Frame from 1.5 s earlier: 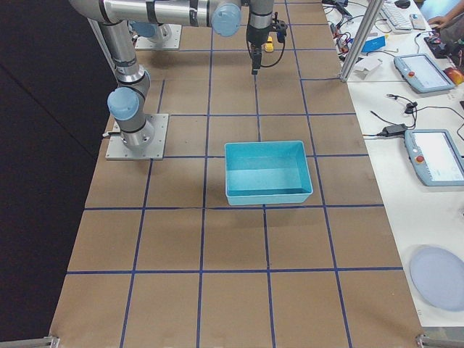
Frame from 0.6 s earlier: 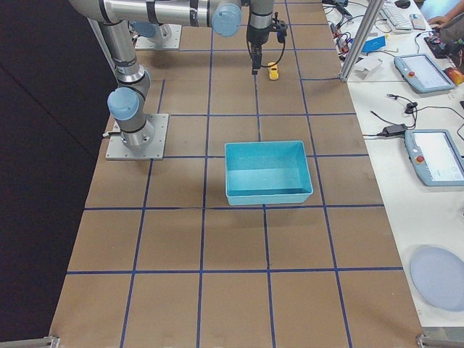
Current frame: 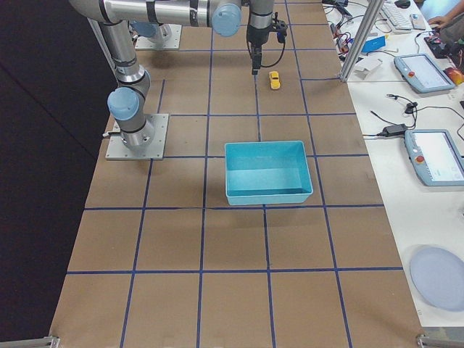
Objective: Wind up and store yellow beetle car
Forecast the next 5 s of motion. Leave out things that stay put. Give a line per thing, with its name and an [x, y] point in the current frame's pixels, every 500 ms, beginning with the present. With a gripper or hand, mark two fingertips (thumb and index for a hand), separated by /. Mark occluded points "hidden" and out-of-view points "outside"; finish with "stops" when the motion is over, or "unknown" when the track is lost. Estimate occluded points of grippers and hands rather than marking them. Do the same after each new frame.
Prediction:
yellow beetle toy car: [275, 80] [275, 80] [275, 80] [275, 80] [275, 80] [275, 80] [275, 80] [275, 80] [275, 80] [278, 77] [285, 77]
bystander's hand: outside outside outside outside [416, 16]/[410, 12] [437, 13]/[435, 8] [450, 12]/[450, 6] outside outside outside outside
robot's right gripper: [253, 59]/[254, 74] [254, 59]/[256, 74] [267, 61]/[273, 75] [273, 59]/[288, 67] [270, 67]/[287, 68] [269, 70]/[286, 70] [270, 74]/[286, 74] [267, 75]/[283, 76] [267, 78]/[278, 79] [273, 74]/[282, 75] [282, 76]/[291, 78]

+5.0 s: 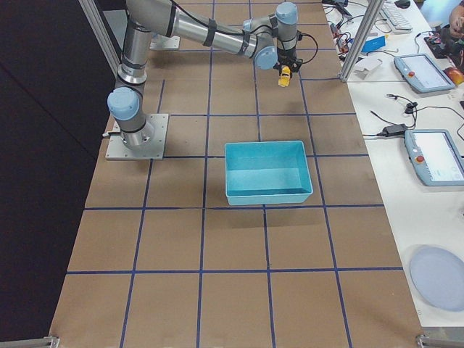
yellow beetle toy car: [285, 76] [277, 101] [269, 127] [265, 144] [261, 160] [257, 171] [255, 175] stops
robot's right gripper: [281, 75]/[291, 77] [280, 89]/[288, 95] [273, 120]/[278, 129] [263, 157]/[265, 167] [260, 165]/[262, 174] [260, 167]/[260, 177] [259, 168]/[258, 179] [265, 161]/[263, 180] [277, 131]/[276, 149] [276, 82]/[274, 97] [268, 50]/[267, 64]

